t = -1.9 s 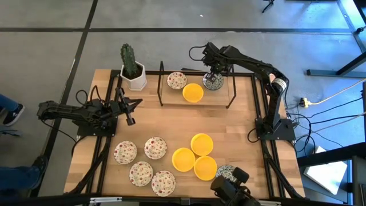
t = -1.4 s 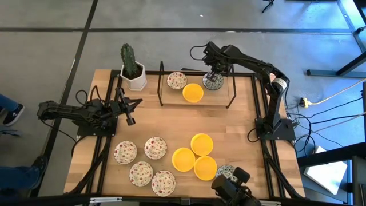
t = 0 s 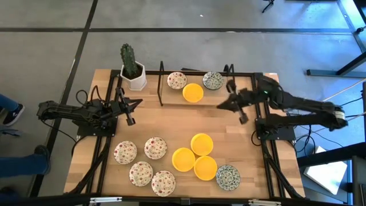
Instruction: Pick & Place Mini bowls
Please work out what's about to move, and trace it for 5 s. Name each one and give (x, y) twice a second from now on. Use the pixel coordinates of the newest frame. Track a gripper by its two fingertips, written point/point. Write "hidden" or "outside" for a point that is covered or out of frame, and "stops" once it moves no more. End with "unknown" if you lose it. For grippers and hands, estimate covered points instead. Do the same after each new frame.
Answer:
robot's left gripper: (143, 100)/(143, 100) (142, 98)/(142, 98) (142, 97)/(142, 97) (143, 98)/(143, 98) (138, 99)/(138, 99) (159, 106)/(159, 106) (161, 122)/(162, 127) (153, 126)/(154, 135) (155, 135)/(154, 144) (159, 133)/(158, 142) (155, 135)/(154, 143)
robot's right gripper: (219, 105)/(218, 104) (234, 118)/(234, 118) (227, 124)/(227, 124) (240, 128)/(240, 128) (237, 124)/(237, 123) (233, 122)/(233, 122) (241, 112)/(241, 111) (242, 111)/(242, 111) (239, 113)/(239, 113) stops

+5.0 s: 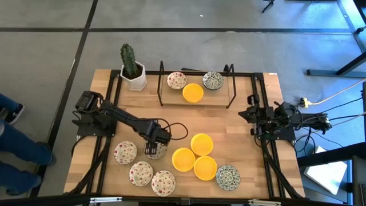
floral bowl with green outside: (156, 148) (154, 148) (150, 144) (151, 136) (156, 121) (167, 85) (173, 71) (175, 73) (177, 76) (177, 78) (177, 80)
robot's left gripper: (155, 135)/(154, 143) (155, 138)/(154, 141) (156, 131)/(156, 131) (154, 125)/(154, 125) (156, 121)/(156, 122) (160, 75)/(160, 75) (175, 53)/(175, 53) (174, 64)/(174, 64) (173, 67)/(173, 67) (173, 73)/(173, 73) (173, 74)/(173, 74)

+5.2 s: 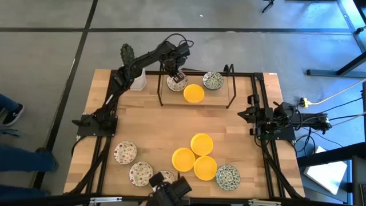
robot's left gripper: (172, 76)/(172, 76) (171, 74)/(172, 75) (168, 73)/(170, 76) (169, 70)/(172, 75) (172, 67)/(175, 71) (173, 68)/(175, 72) (172, 68)/(175, 73) (172, 69)/(174, 73) (174, 77)/(174, 81) (174, 71)/(174, 74) (177, 69)/(177, 69)

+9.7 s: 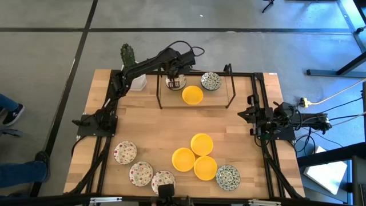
robot's left gripper: (173, 74)/(173, 74) (172, 74)/(172, 74) (173, 75)/(173, 75) (173, 75)/(173, 75) (173, 75)/(173, 75) (173, 75)/(173, 75) (173, 75)/(173, 75) (172, 75)/(172, 75) (171, 77)/(171, 78) (173, 84)/(173, 84) (173, 99)/(173, 99)

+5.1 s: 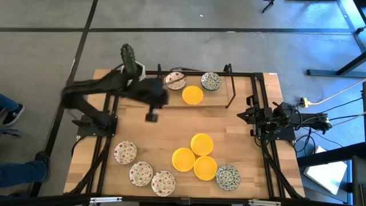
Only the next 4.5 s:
blue patterned bowl: (228, 177) (228, 177) (228, 177) (228, 177) (228, 177) (228, 177) (230, 176) (232, 163) (218, 111) (212, 86)
robot's left gripper: (168, 104)/(168, 104) (159, 117)/(159, 117) (159, 106)/(159, 107) stops
robot's right gripper: (237, 116)/(237, 115) (240, 112)/(240, 111) (230, 115)/(230, 114) (232, 150)/(231, 144) (227, 176)/(225, 166) (227, 172)/(226, 162) (228, 170)/(227, 164) (231, 162)/(230, 161) (217, 109)/(217, 108) (223, 66)/(223, 66)

